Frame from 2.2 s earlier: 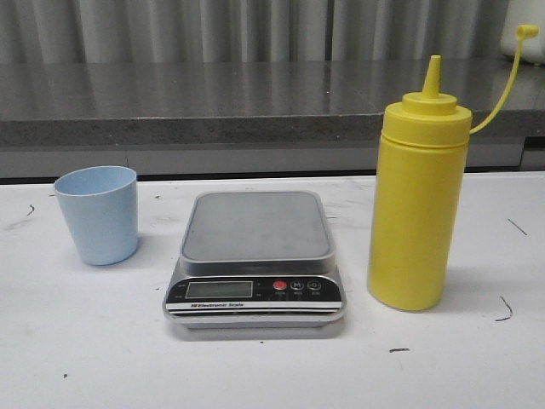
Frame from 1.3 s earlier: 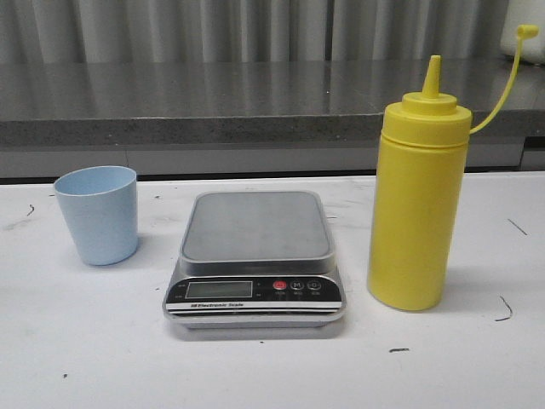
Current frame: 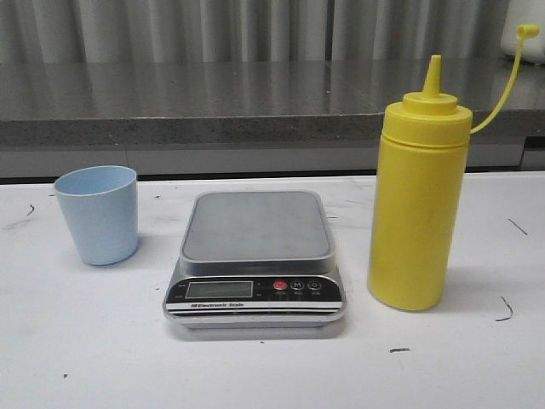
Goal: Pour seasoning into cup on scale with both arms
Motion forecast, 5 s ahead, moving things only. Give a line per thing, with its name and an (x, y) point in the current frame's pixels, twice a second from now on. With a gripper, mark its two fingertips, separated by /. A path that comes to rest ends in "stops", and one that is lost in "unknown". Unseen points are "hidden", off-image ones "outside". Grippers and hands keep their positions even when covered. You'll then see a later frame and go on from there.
light blue cup: (98, 216) (98, 216) (98, 216) (98, 216) (98, 216) (98, 216) (107, 210) (156, 181) (205, 153) (245, 133) (247, 150)
robot's left gripper: outside outside outside outside outside/(32, 122) (40, 188)/(84, 196) (70, 198)/(82, 200) (66, 147)/(69, 147) (143, 57)/(145, 57) (220, 125)/(222, 126) (222, 156)/(224, 156)

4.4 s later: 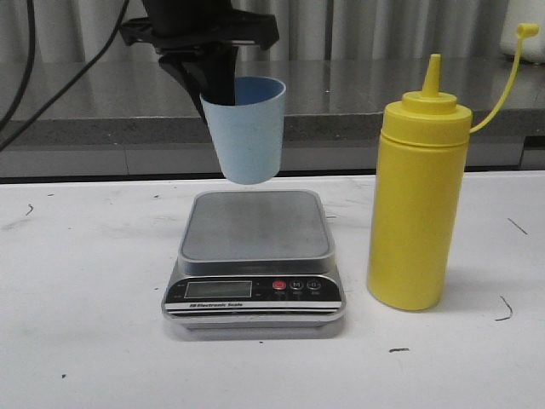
light blue cup: (244, 130) (247, 147) (249, 163) (250, 177) stops
robot's left gripper: (219, 114)/(221, 114) (221, 152)/(223, 152) (217, 154)/(246, 157) (190, 38)/(225, 37) outside outside stops
robot's right gripper: outside outside outside outside outside outside outside outside outside (534, 162)/outside (448, 201)/(516, 188)

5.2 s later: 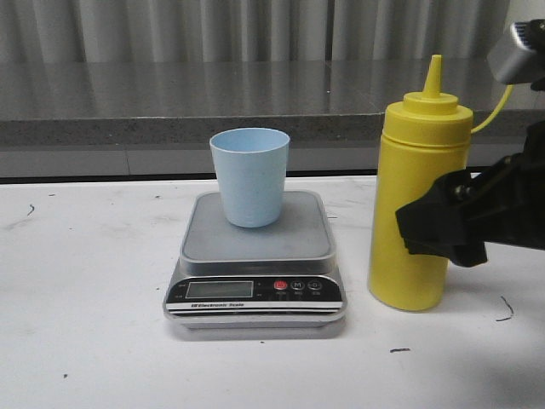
yellow squeeze bottle: (418, 196) (418, 196) (420, 193) (444, 128) (451, 62) (415, 74) (392, 81) (388, 61) (414, 73) (452, 82) (489, 91)
robot's right gripper: (419, 211)/(483, 198) (376, 189)/(436, 183) (376, 198)/(421, 194) (396, 152)/(445, 147) (418, 65)/(462, 47) (384, 103)/(404, 62) (400, 116)/(389, 71) (394, 85)/(376, 40) (401, 120)/(417, 77) (450, 22)/(498, 4) (459, 100)/(507, 89)

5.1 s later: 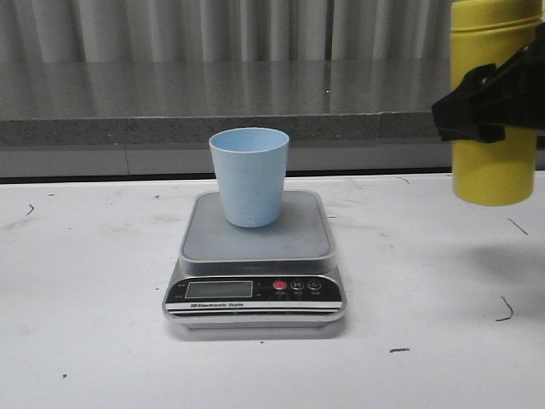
yellow squeeze bottle: (496, 92) (454, 130) (437, 151) (437, 155) stops
robot's right gripper: (451, 105)/(497, 95) (411, 144)/(452, 139) (397, 158)/(436, 153) (408, 165)/(462, 160) (519, 182)/outside outside outside stops

